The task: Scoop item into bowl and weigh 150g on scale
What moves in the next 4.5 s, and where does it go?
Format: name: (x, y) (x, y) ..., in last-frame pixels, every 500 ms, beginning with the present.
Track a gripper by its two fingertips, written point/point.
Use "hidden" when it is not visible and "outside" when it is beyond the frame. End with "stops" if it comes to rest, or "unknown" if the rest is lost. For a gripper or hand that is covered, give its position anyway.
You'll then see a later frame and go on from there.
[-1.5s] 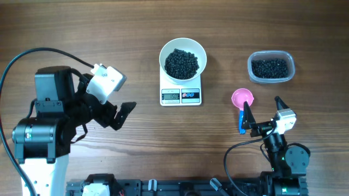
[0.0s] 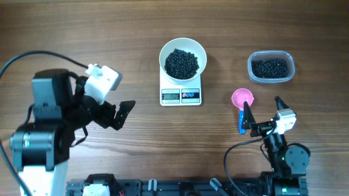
robot's left gripper: (107, 84)/(134, 103) (99, 102)/(131, 112) (99, 112)/(129, 120) (101, 106)/(130, 112) (100, 104)/(128, 107) (99, 103)/(127, 105) (104, 104)/(131, 105) stops

